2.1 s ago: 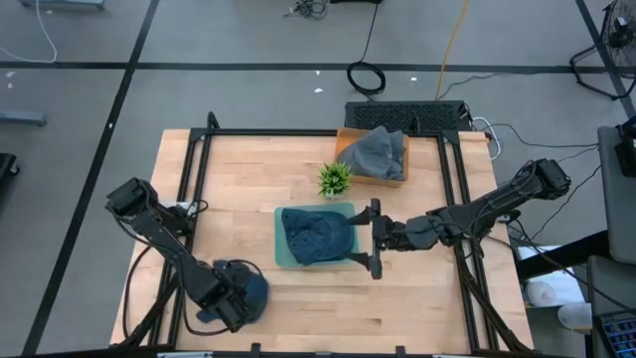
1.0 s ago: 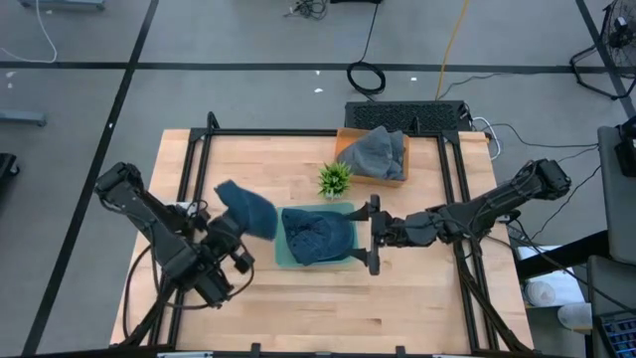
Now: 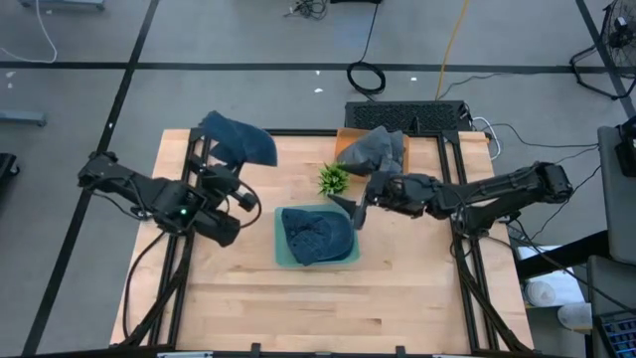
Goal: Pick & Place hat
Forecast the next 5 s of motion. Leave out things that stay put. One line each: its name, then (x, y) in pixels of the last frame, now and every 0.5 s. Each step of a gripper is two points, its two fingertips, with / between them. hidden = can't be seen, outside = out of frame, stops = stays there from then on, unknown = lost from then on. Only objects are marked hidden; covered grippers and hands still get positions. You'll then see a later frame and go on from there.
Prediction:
dark blue cap: (240, 142) (275, 135) (305, 145) (308, 147) (310, 149) (325, 142) (351, 146) (354, 158) (355, 165) (353, 176) (345, 189)
robot's left gripper: (244, 158)/(244, 158) (277, 152)/(277, 152) (305, 161)/(305, 161) (313, 166)/(313, 166) (311, 168)/(315, 174) (288, 159)/(302, 181) (271, 153)/(286, 183) (270, 154)/(285, 184) (270, 160)/(279, 187) (277, 164)/(276, 182) (292, 181)/(284, 186)
robot's right gripper: (328, 195)/(337, 169) (328, 190)/(334, 164) (328, 187)/(336, 160) (331, 178)/(333, 170) (332, 173)/(332, 173) (345, 166)/(345, 166) (383, 159)/(383, 159) (379, 179)/(379, 179) (378, 178)/(378, 178) (385, 188)/(385, 188) (376, 201)/(376, 201)

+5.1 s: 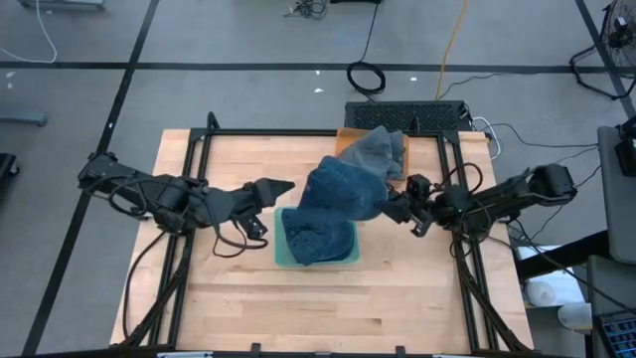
dark blue cap: (344, 190) (336, 198) (330, 198) (323, 196) (316, 195) (288, 183) (283, 206) (288, 200) (304, 212) (317, 221) (320, 226)
robot's left gripper: (294, 183)/(285, 187) (312, 190)/(302, 191) (305, 192)/(304, 192) (299, 200)/(298, 200) (288, 188)/(288, 189) (263, 164)/(264, 165) (270, 180)/(270, 182) (282, 180)/(283, 182) (294, 184)/(295, 186) (311, 199)/(313, 201) (316, 204)/(318, 205)
robot's right gripper: (374, 203)/(374, 203) (361, 210)/(361, 210) (362, 209)/(362, 209) (365, 208)/(358, 202) (366, 214)/(359, 199) (384, 181)/(388, 165) (385, 181)/(391, 163) stops

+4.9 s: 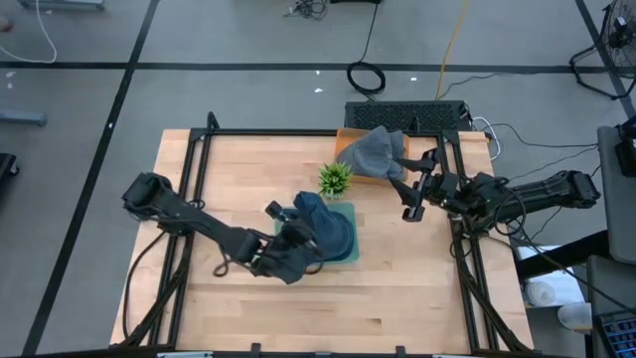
robot's left gripper: (317, 205)/(319, 206) (308, 208)/(310, 209) (302, 229)/(303, 231) (294, 235)/(303, 247) (304, 216)/(314, 238) (319, 233)/(326, 251) (319, 237)/(326, 254) (307, 230)/(309, 248) (286, 230)/(286, 244) (266, 215)/(266, 228) (253, 208)/(253, 223)
robot's right gripper: (389, 177)/(395, 160) (389, 190)/(392, 172) (390, 190)/(393, 171) (390, 190)/(393, 171) (390, 190)/(393, 171) (386, 193)/(389, 174) (384, 195)/(386, 176) (384, 195)/(385, 177) (374, 207)/(375, 190) (382, 221)/(381, 205) (386, 221)/(386, 205)

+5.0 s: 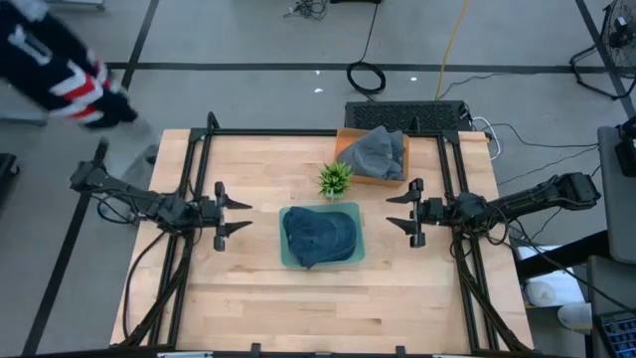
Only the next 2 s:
robot's left gripper: (253, 208)/(253, 223) (246, 208)/(245, 221) (247, 214)/(246, 227) (242, 204)/(241, 219) (241, 204)/(240, 217)
robot's right gripper: (386, 221)/(386, 205) (391, 223)/(389, 207) (391, 229)/(389, 213) (391, 216)/(389, 202) (400, 212)/(397, 197)

